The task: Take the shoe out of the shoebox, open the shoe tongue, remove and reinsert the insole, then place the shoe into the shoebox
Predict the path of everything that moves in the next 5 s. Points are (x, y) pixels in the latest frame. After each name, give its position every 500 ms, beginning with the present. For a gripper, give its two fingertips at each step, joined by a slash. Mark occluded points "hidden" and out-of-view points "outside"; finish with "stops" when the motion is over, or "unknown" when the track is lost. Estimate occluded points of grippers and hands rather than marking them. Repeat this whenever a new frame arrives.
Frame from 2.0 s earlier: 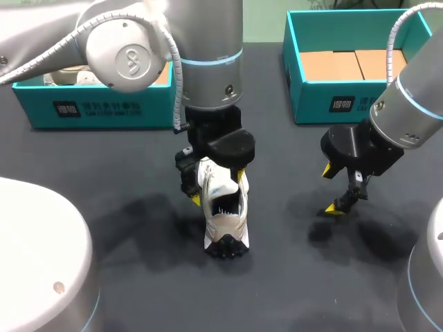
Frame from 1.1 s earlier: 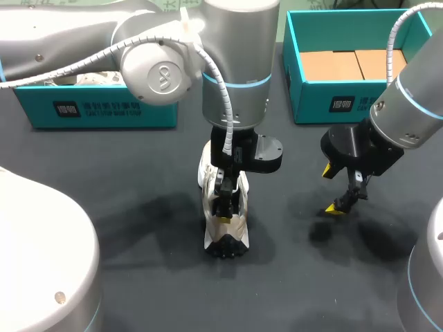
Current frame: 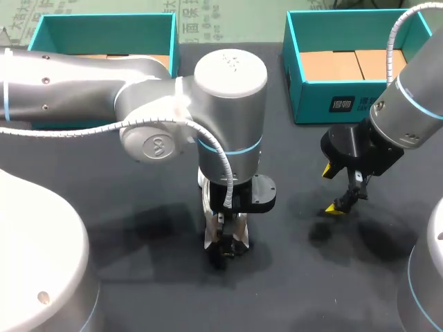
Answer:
beige and white sneaker: (224, 199) (224, 199) (224, 198) (223, 185) (221, 155) (203, 113) (195, 98) (142, 42) (105, 16) (77, 3) (60, 1)
robot's left gripper: (228, 217)/(228, 251) (227, 224)/(227, 256) (225, 235)/(226, 249) (227, 236)/(227, 242) (218, 200)/(218, 206) (196, 150)/(195, 156) (189, 137)/(188, 142) (128, 71)/(126, 75) (99, 47)/(96, 51) (51, 13)/(48, 16) outside

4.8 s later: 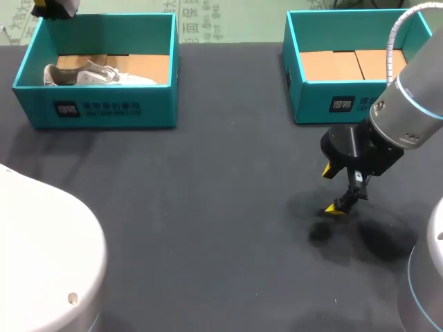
beige and white sneaker: (64, 1) (53, 1) (44, 1) (42, 1) (60, 1) (71, 2) (79, 6) (92, 13) (99, 16) (103, 23) (105, 29)
robot's left gripper: outside/(40, 1) outside outside outside outside outside outside (38, 3)/(31, 1) (47, 8)/(41, 6) (55, 16)/(49, 14) (55, 24)/(49, 23)

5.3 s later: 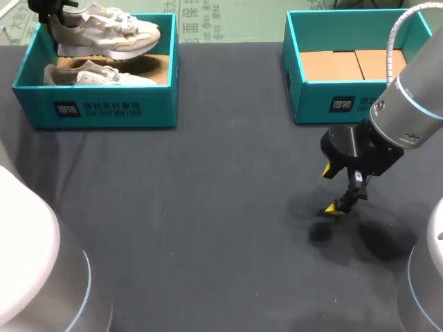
beige and white sneaker: (105, 33) (108, 39) (111, 44) (113, 49) (113, 52) stops
robot's left gripper: (56, 29)/(50, 28) (61, 37)/(55, 36) (63, 40)/(57, 39) (65, 43)/(60, 42) (65, 47)/(60, 46) (66, 50)/(61, 49) (74, 42)/(54, 39) (74, 28)/(46, 25) (64, 32)/(32, 29) (58, 43)/(24, 40) (63, 61)/(31, 59)

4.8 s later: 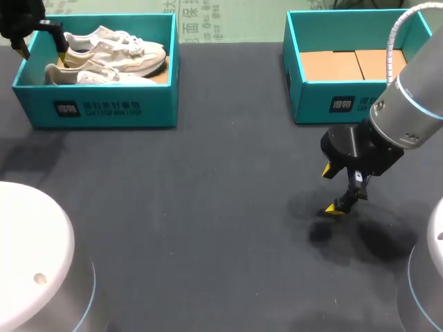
white sneaker with black logo: (101, 82) (101, 82) (101, 82) (101, 82) (101, 82) (102, 82) (104, 82) (102, 82) (101, 81) (101, 72) (97, 54)
robot's left gripper: (62, 58)/(29, 55) (62, 65)/(30, 62) (63, 71)/(37, 69) (66, 79)/(41, 77) (64, 85)/(40, 82) (65, 91)/(43, 89) (59, 93)/(47, 92) (53, 91)/(46, 90) (53, 86)/(46, 86) (52, 77)/(45, 77) (43, 55)/(36, 55)

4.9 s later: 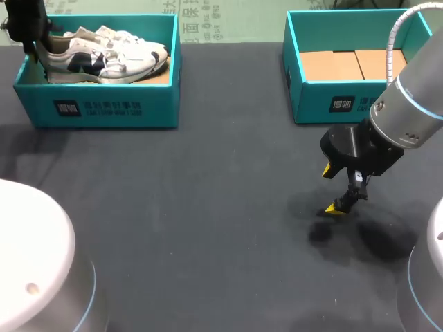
white sneaker with black logo: (97, 57) (96, 41) (95, 32) (92, 32) (92, 38) (104, 64) (130, 99) (141, 121) (152, 140) (181, 170) (190, 187)
robot's left gripper: (44, 59)/(37, 59) (40, 38)/(33, 38) (34, 15)/(26, 13) (23, 4)/(15, 3) (19, 27)/(10, 25) (41, 57)/(32, 55) (59, 76)/(51, 74) (65, 95)/(56, 93) (83, 136)/(74, 134) (111, 155)/(102, 153) (122, 170)/(114, 168)

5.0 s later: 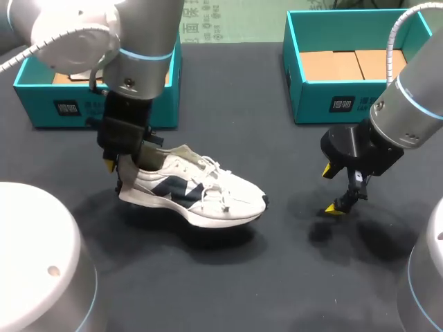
white sneaker with black logo: (190, 187) (217, 194) (234, 210) stops
robot's left gripper: (122, 170)/(114, 168) (148, 184)/(141, 184) (169, 201)/(161, 200) (172, 203)/(165, 202) (171, 203)/(164, 202) (190, 198)/(155, 194) (174, 178)/(133, 180) (157, 172)/(115, 180) (149, 170)/(108, 184) (131, 165)/(98, 191) (130, 166)/(113, 199)

